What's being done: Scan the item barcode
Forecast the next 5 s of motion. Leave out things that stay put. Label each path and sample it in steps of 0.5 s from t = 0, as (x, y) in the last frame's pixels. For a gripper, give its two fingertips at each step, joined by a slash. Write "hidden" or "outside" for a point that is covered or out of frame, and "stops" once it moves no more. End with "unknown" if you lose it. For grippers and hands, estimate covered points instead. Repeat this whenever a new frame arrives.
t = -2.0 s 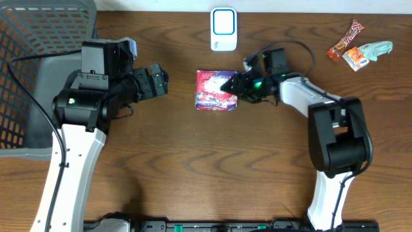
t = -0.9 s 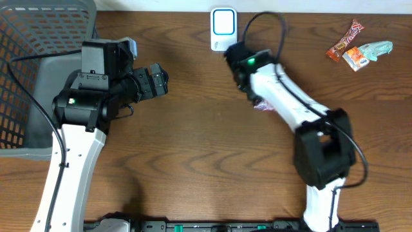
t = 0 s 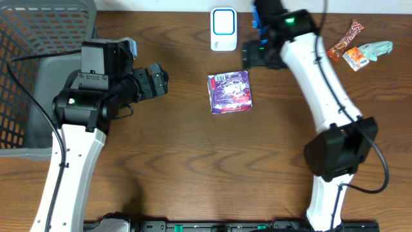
pink and purple packet: (230, 92) (230, 92) (243, 89) (253, 87) (230, 93) (223, 96) (220, 71) (237, 37) (291, 44) (344, 52) (368, 63)
robot's right gripper: (250, 65)/(277, 66) (240, 92)/(250, 97) (256, 87)/(256, 87) (260, 88)/(261, 88) (218, 75)/(240, 72) (237, 82)/(255, 82) (233, 92)/(233, 92) (231, 24)/(231, 24) (265, 26)/(265, 26) (371, 58)/(371, 59) (390, 60)/(399, 90)

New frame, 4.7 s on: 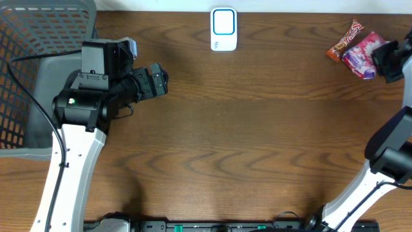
pink and purple packet: (366, 55) (370, 69) (373, 79) stops
robot's right gripper: (379, 62)/(381, 66) (407, 57)/outside (354, 101)/(382, 132) (332, 138)/(362, 167) (331, 133)/(364, 157) (304, 135)/(341, 136) (302, 132)/(337, 132) (300, 128)/(334, 128) (298, 132)/(333, 131) stops

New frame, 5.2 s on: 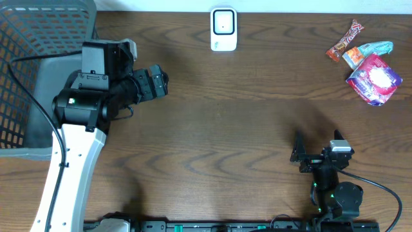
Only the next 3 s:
robot's left gripper: (134, 86)/(166, 78) (129, 118)/(161, 115) (129, 134)/(160, 138) (117, 131)/(150, 133) (114, 131)/(147, 133) stops

